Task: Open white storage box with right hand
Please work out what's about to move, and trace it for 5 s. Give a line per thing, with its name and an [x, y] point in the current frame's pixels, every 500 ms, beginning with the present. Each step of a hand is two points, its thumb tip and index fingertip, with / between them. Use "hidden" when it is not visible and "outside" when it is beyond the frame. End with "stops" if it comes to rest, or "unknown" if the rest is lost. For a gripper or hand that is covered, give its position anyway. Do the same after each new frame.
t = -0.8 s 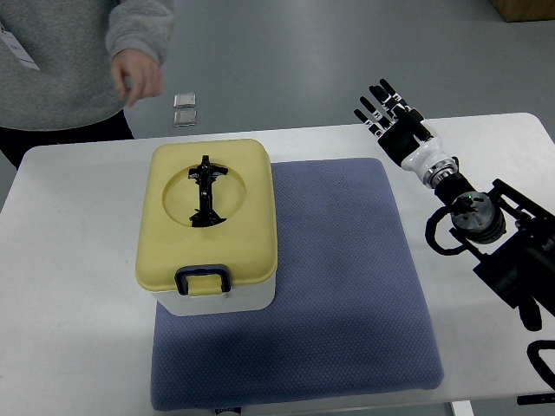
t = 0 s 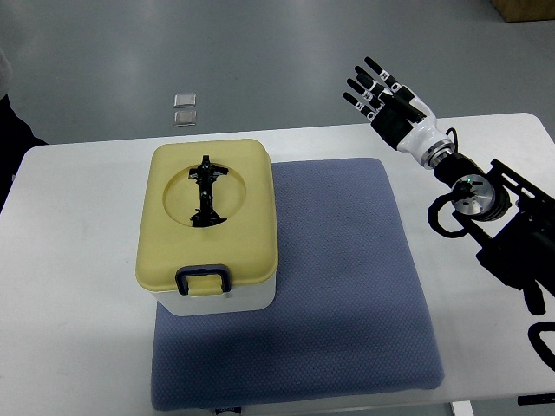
yellow lid with black handle: [208, 214] [208, 214] [208, 214] [208, 214] [208, 214] [208, 214] [208, 216] [208, 221] [246, 142] [342, 94] [408, 139]
five-fingered robot hand: [381, 94]/[368, 59] [351, 111]/[320, 59] [323, 124]/[276, 63] [265, 151]/[208, 93] [228, 185]/[164, 133] [223, 196]/[159, 148] [222, 198]/[166, 161] [211, 185]/[188, 183] [258, 94]/[231, 92] [355, 42]/[329, 39] [423, 100]/[399, 97]

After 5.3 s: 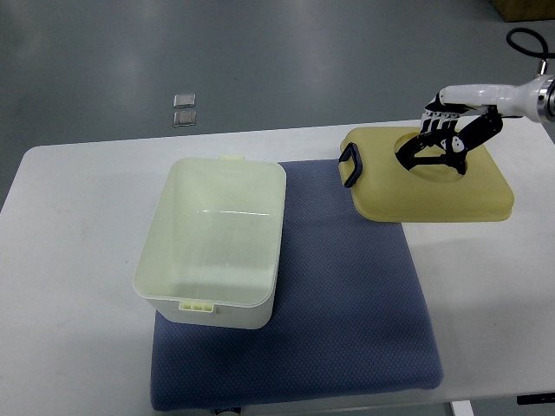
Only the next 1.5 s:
yellow lid with black handle: [428, 174] [396, 211] [366, 233] [357, 243]
five-fingered robot hand: [446, 144]/[423, 140] [409, 185]/[386, 182] [368, 208]/[346, 205] [362, 225]/[326, 194]

